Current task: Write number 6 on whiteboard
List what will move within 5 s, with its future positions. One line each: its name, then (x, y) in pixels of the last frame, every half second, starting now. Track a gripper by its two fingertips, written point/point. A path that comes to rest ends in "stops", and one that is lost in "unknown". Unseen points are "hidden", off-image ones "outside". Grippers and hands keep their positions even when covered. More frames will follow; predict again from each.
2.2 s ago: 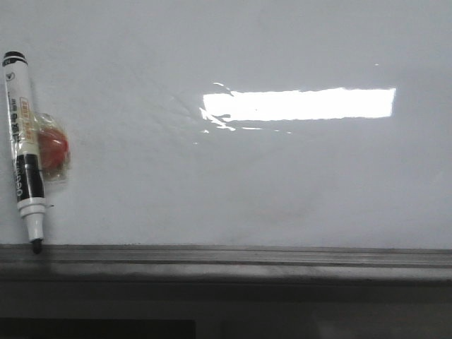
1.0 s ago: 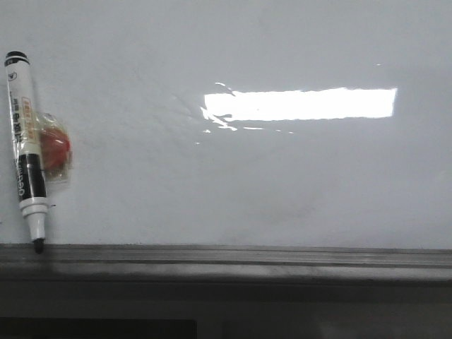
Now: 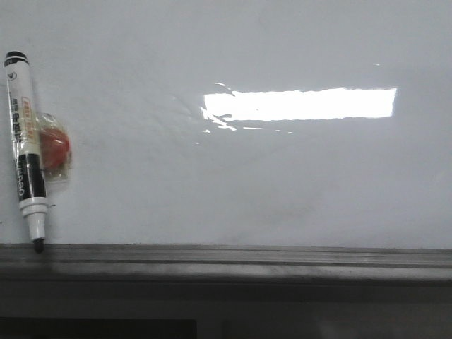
black and white marker with taped red magnet: (30, 149) (30, 149) (30, 149) (32, 147) (37, 143) (53, 133) (71, 122) (100, 92) (121, 104) (123, 103) (125, 109)
left gripper: outside outside (52, 166)/(7, 178) (70, 168)/(28, 179) (81, 160)/(47, 169) (85, 160)/(58, 165) (86, 163)/(68, 164) (102, 147)/(83, 146) (121, 157)/(101, 151) (122, 156)/(102, 150) (123, 167)/(100, 137)
right gripper: outside outside outside outside outside outside outside outside (140, 64)/(236, 79) (122, 57)/(177, 67) (120, 63)/(166, 71)

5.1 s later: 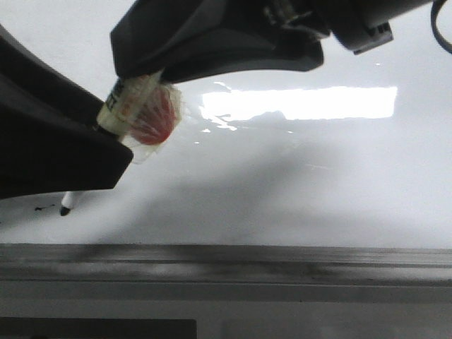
black and white marker with taped red magnet: (125, 110) (173, 37) (190, 76) (179, 93) (150, 61) (124, 69) (118, 78) (112, 79) (82, 96) (49, 120) (51, 120)
left gripper: (123, 169)/(99, 134) outside outside outside (18, 73)/(0, 109) (85, 112)/(61, 124) (134, 143)/(107, 136) (131, 145)/(105, 137) (103, 152)/(81, 149) (77, 157)/(51, 164) (70, 111)/(30, 133)
right gripper: (120, 65)/(165, 72) outside (182, 80)/(216, 86) (173, 52)/(208, 59) (142, 14)/(183, 19) (113, 15)/(161, 19) (106, 23)/(155, 28) (90, 16)/(169, 32) (88, 21)/(192, 45) (112, 37)/(208, 57) (134, 32)/(203, 48)

